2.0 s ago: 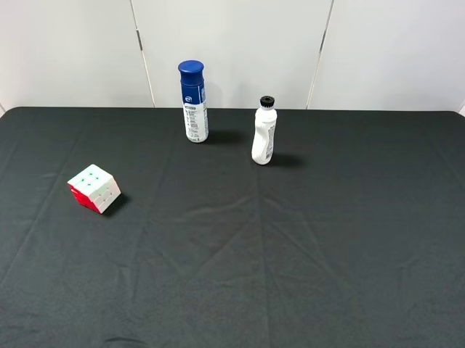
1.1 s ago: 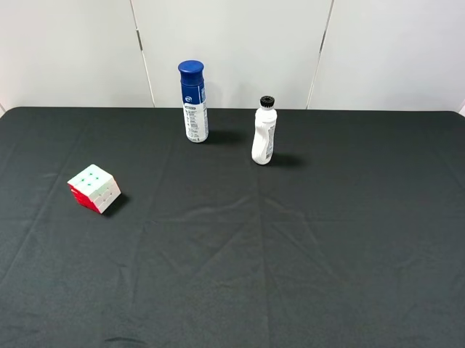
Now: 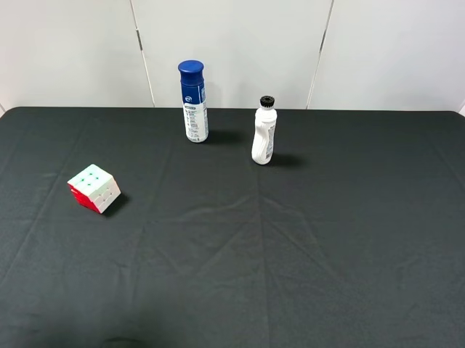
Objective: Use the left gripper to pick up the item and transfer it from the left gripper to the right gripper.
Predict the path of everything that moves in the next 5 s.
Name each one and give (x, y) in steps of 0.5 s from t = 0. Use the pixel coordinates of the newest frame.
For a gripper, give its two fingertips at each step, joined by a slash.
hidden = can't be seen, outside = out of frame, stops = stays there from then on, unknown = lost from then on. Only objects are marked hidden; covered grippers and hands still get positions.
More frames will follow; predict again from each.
Rubik's cube: (94, 189) (94, 189) (94, 189) (94, 189) (95, 188) (99, 186) (95, 170) (95, 148) (122, 129) (154, 114) (199, 121)
left gripper: outside (40, 185)/(11, 171) (94, 193)/(42, 177) (122, 202)/(79, 180) (122, 204)/(83, 183) (119, 198)/(88, 180) (115, 183)/(85, 166) (116, 161)/(84, 145) (146, 135)/(113, 129) (180, 116)/(147, 118) (225, 129)/(192, 129)

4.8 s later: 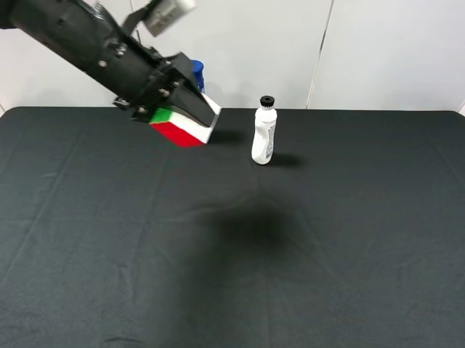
Rubik's cube: (186, 116) (218, 129) (220, 146) (222, 152) (224, 151) (226, 150) (230, 144) (237, 138) (244, 132) stops
left gripper: (211, 122)/(178, 123) (246, 139)/(213, 138) (250, 159)/(217, 154) (252, 164)/(219, 159) (255, 161)/(221, 157) (258, 159)/(224, 156) (262, 153)/(228, 151) (267, 145)/(233, 144) (275, 136)/(241, 138) (278, 132)/(244, 135) (278, 133)/(244, 136)
right gripper: outside outside outside (455, 217)/(462, 148) (373, 202)/(396, 135) (292, 188)/(329, 121) (257, 173)/(299, 109) (249, 165)/(289, 99) (223, 172)/(265, 102) (209, 168)/(253, 98) (212, 153)/(246, 102)

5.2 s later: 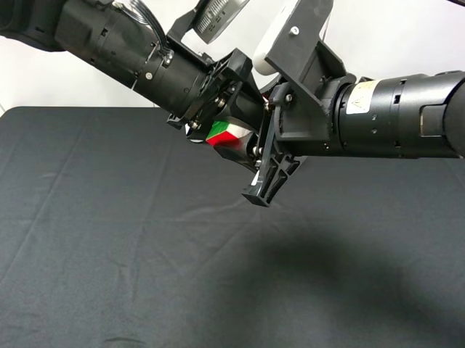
left gripper: (278, 134)/(244, 136) (280, 133)/(239, 140) (283, 132)/(235, 144) (284, 131)/(228, 148) (258, 103)/(203, 121) outside outside outside outside outside outside
right gripper: (215, 147)/(244, 106) (214, 148)/(244, 107) (214, 150)/(243, 108) (214, 150)/(243, 108) (214, 150)/(243, 108) (214, 150)/(243, 108) (214, 150)/(243, 108) (214, 150)/(243, 108) (213, 150)/(243, 108) (214, 154)/(244, 113) (225, 155)/(255, 118)

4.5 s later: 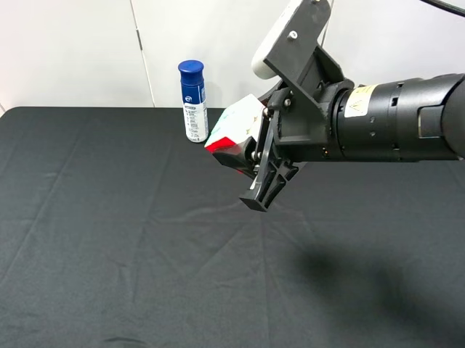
Rubik's cube: (244, 135) (252, 136) (259, 138) (296, 148) (341, 162) (360, 170) (357, 173) (356, 176) stops
right gripper: (214, 154)/(243, 112) (225, 155)/(254, 118) (236, 156)/(265, 123) (274, 162)/(305, 137) (320, 170)/(352, 153) (340, 178)/(371, 163) (338, 181)/(368, 165) (335, 181)/(372, 164) (335, 177)/(383, 154) (346, 163)/(397, 140) (382, 157)/(438, 138)

